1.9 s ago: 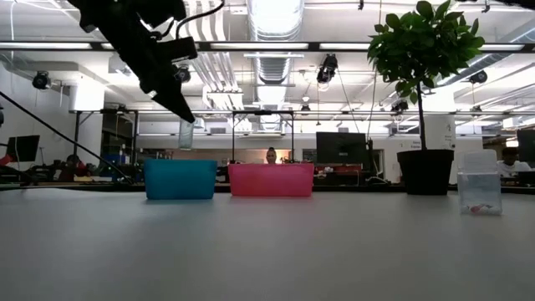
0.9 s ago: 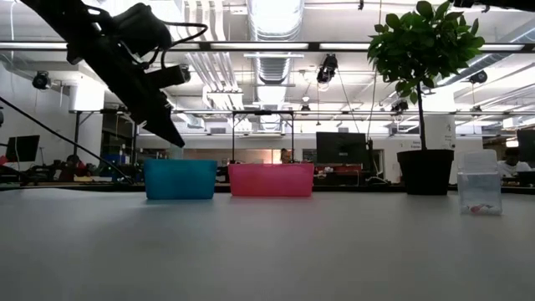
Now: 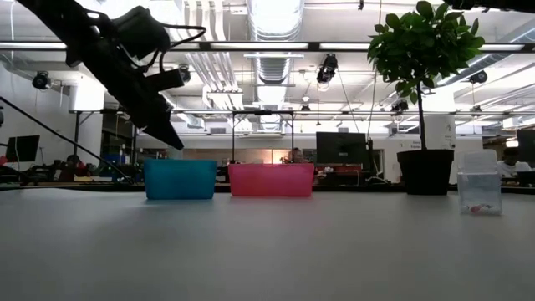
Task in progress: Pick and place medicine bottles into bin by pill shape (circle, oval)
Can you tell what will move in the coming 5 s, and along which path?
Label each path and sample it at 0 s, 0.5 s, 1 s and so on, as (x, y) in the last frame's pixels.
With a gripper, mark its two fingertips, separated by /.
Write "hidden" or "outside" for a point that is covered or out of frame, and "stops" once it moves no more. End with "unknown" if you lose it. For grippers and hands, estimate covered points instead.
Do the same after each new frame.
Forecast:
robot's left gripper: (179, 143)/(180, 145) (177, 149)/(178, 151) (179, 157)/(180, 159) (177, 159)/(178, 161) (177, 158)/(178, 161) (176, 143)/(178, 145) (190, 97)/(192, 99) (203, 81)/(205, 80) (206, 74)/(208, 72) stops
robot's right gripper: outside outside outside outside outside outside outside outside outside (529, 81)/(532, 85) (468, 123)/(486, 127)

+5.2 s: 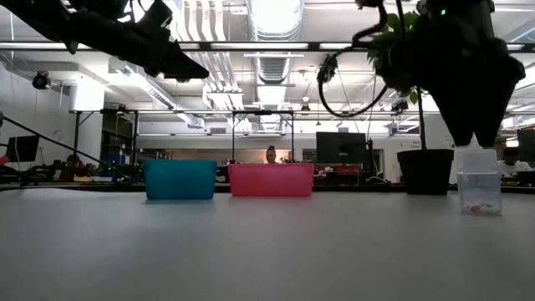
clear medicine bottle with colored pills: (479, 182) (481, 182) (431, 147) (328, 100) (289, 108) (277, 139) (274, 156) hidden hidden hidden hidden
robot's left gripper: (205, 74)/(207, 73) (204, 74)/(206, 73) (204, 75)/(206, 75) (198, 80)/(202, 82) (194, 80)/(198, 83) stops
robot's right gripper: (468, 142)/(489, 144) (485, 180)/(495, 177) (435, 143)/(446, 146) (316, 87)/(325, 95) (292, 101)/(297, 105) (279, 136)/(283, 138) (277, 152)/(281, 154) (273, 167)/(278, 168) (269, 168)/(276, 169) (262, 134)/(268, 137) (265, 111)/(268, 114)

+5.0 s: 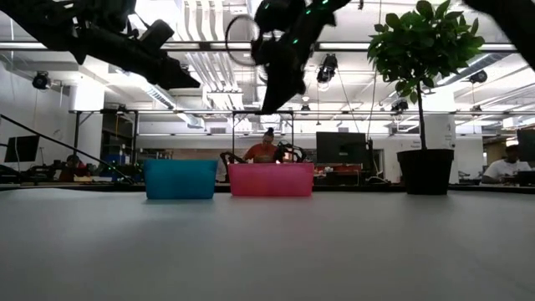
robot's left gripper: (194, 81)/(198, 84) (203, 75)/(205, 75) (201, 50)/(201, 47) (180, 48)/(178, 44) (167, 50)/(165, 46) (156, 68)/(153, 64) (143, 45)/(141, 43) (142, 47)/(141, 46) (143, 51)/(141, 50) (161, 62)/(161, 62) (143, 63)/(143, 63)
robot's right gripper: (265, 111)/(268, 114) (287, 63)/(288, 66) (338, 45)/(336, 48) (375, 41)/(371, 44) (411, 23)/(403, 27) (443, 46)/(433, 49) (460, 26)/(456, 27) (463, 26)/(463, 26) (462, 29)/(462, 29) (427, 33)/(427, 33) (436, 52)/(436, 52)

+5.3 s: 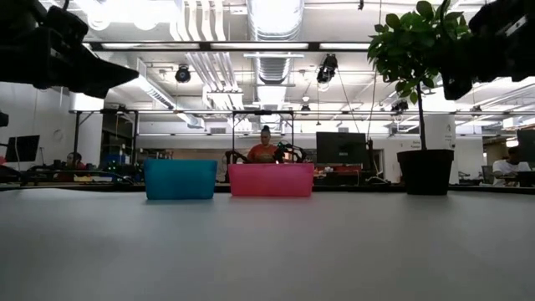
robot's left gripper: (138, 84)/(138, 84) (141, 77)/(141, 77) (142, 63)/(142, 63) stops
robot's right gripper: (424, 68)/(424, 68) (410, 91)/(410, 91) stops

